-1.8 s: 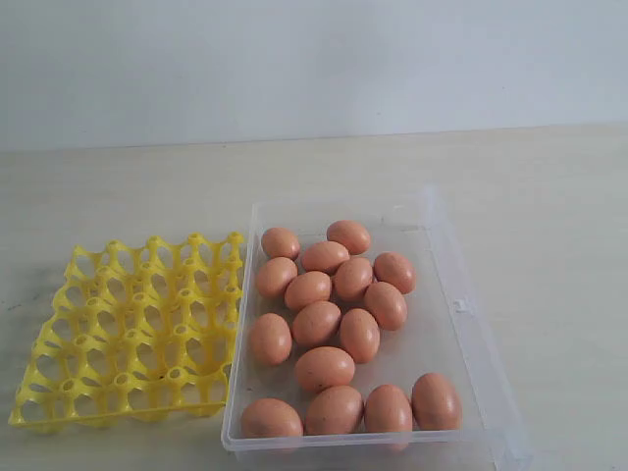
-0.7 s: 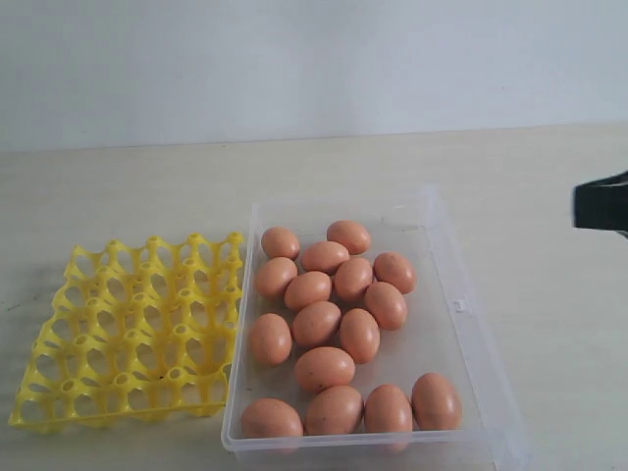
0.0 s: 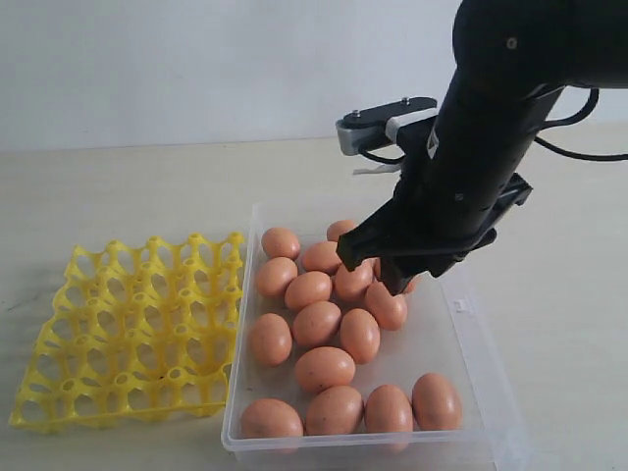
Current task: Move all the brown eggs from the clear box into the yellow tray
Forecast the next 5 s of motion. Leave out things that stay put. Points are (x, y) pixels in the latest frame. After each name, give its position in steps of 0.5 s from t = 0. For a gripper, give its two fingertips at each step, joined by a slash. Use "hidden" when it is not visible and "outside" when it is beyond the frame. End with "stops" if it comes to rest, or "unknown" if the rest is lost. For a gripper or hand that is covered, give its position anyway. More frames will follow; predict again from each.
brown egg: (386, 305) (386, 305) (387, 308) (385, 307) hidden (81, 149) (79, 179) (65, 211) (72, 231) (81, 250) (84, 257)
robot's right gripper: (387, 285)/(428, 268) (358, 307)/(402, 291) (360, 308)/(402, 292) (354, 305)/(392, 289) (188, 101)/(230, 74) (76, 150)/(121, 131) (50, 179)/(92, 165) (43, 216)/(82, 201) (50, 236)/(87, 220) (50, 234)/(95, 215) (49, 92)/(105, 89)

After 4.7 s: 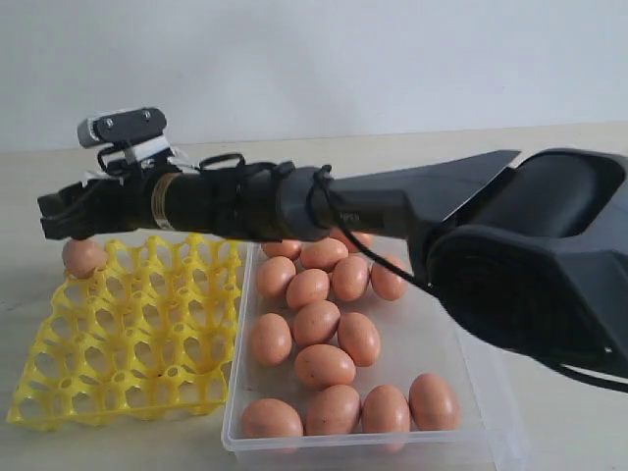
brown egg: (350, 278) (350, 278) (350, 278) (350, 278) (350, 278) (339, 274) (335, 270) stops
brown egg: (324, 256) (324, 256) (324, 256) (324, 256) (324, 256) (317, 248) (312, 242) (312, 242) (312, 242) hidden (312, 242)
robot's right gripper: (42, 201)/(91, 184) (77, 72)/(132, 65) (239, 115)/(286, 81) (377, 250)/(430, 229) (373, 263)/(424, 251) (359, 285)/(403, 276) (183, 168)/(223, 147) (111, 191)/(151, 174) (104, 230)/(142, 212) (101, 245)/(140, 227) (118, 255)/(164, 228)

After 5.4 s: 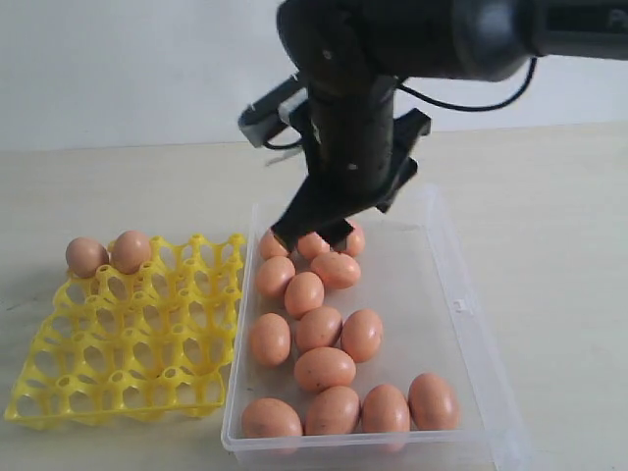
brown egg: (362, 336) (362, 336) (363, 335) (336, 305) (193, 176) (169, 207) (170, 224) (170, 240) (171, 246) stops
robot's right gripper: (331, 244)/(376, 207) (328, 309)/(383, 290) (332, 335)/(386, 322) (320, 288)/(363, 274) (167, 199)/(207, 174) (145, 224)/(183, 204) (153, 244)/(190, 224) (183, 235)/(226, 210) (356, 310)/(407, 279) (394, 396)/(454, 373) (399, 391)/(458, 372)

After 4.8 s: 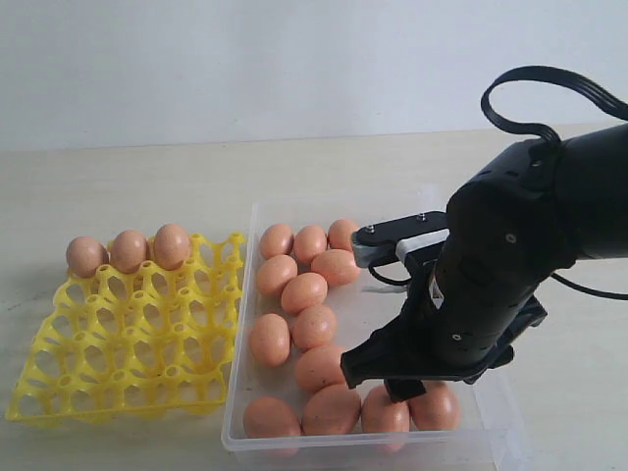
brown egg: (433, 403) hidden hidden hidden hidden hidden (216, 245) stops
robot's right gripper: (389, 391)/(448, 371) (400, 409)/(457, 389) (353, 324)/(395, 304) (220, 192)/(258, 170) (180, 214)/(216, 195) (185, 240)/(227, 219) (276, 243)/(322, 208) (323, 372)/(372, 334) (289, 376)/(328, 329) (302, 398)/(335, 349) (295, 387)/(324, 338)

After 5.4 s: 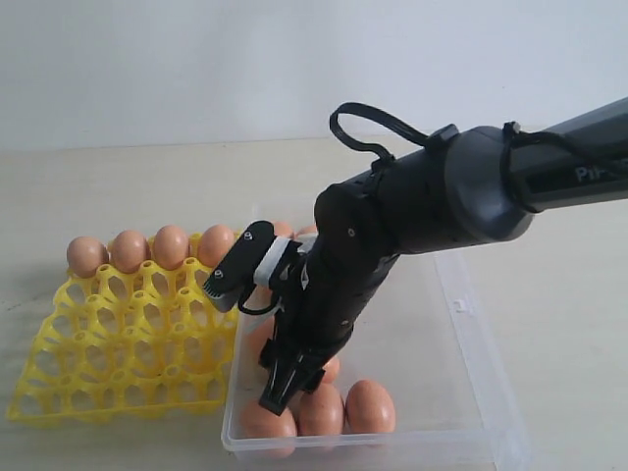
brown egg: (313, 367) (308, 345) hidden hidden hidden (53, 257) (76, 287) stops
robot's right gripper: (279, 384)/(305, 334) (269, 354)/(293, 311) (102, 178)/(149, 157) (4, 225)/(52, 208) (15, 258)/(58, 239) (19, 260)/(61, 242) (20, 261)/(68, 241) (49, 182)/(105, 166) (329, 303)/(381, 271) (319, 376)/(379, 359) (331, 397)/(388, 377)

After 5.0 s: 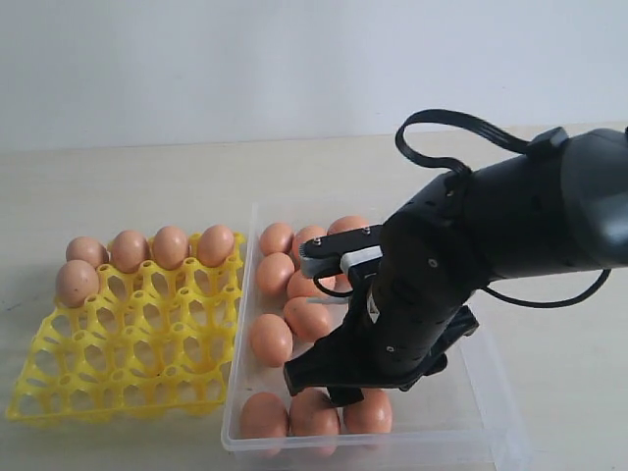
brown egg: (368, 414) (368, 399) hidden hidden hidden hidden (120, 279) stops
brown egg: (314, 419) (314, 419) (314, 416) (314, 416) (314, 416) (314, 416) (314, 416) (314, 416) (318, 418) (336, 424) (357, 431)
brown egg: (263, 422) (263, 422) (263, 422) (263, 422) (263, 422) (263, 422) (263, 422) (263, 422) (262, 423) (263, 429) (270, 439)
brown egg: (308, 319) (308, 319) (308, 319) (308, 319) (308, 319) (308, 319) (308, 319) hidden (308, 319) (308, 323) (310, 332)
brown egg: (271, 339) (271, 339) (271, 339) (271, 339) (271, 339) (271, 339) (271, 339) (271, 339) (270, 339) (270, 344) (273, 354)
clear plastic box: (365, 332) (365, 332) (365, 332) (365, 332) (365, 332) (365, 332) (365, 332) (365, 332) (364, 332) (366, 337) (372, 344)
robot's right gripper: (331, 397)/(388, 377) (328, 391)/(373, 373) (153, 206)/(197, 180) (100, 231)/(141, 213) (71, 262)/(109, 237) (93, 252)/(145, 216) (297, 267)/(334, 242) (291, 373)/(349, 348) (281, 397)/(339, 374) (295, 413)/(336, 397) (329, 385)/(346, 371)

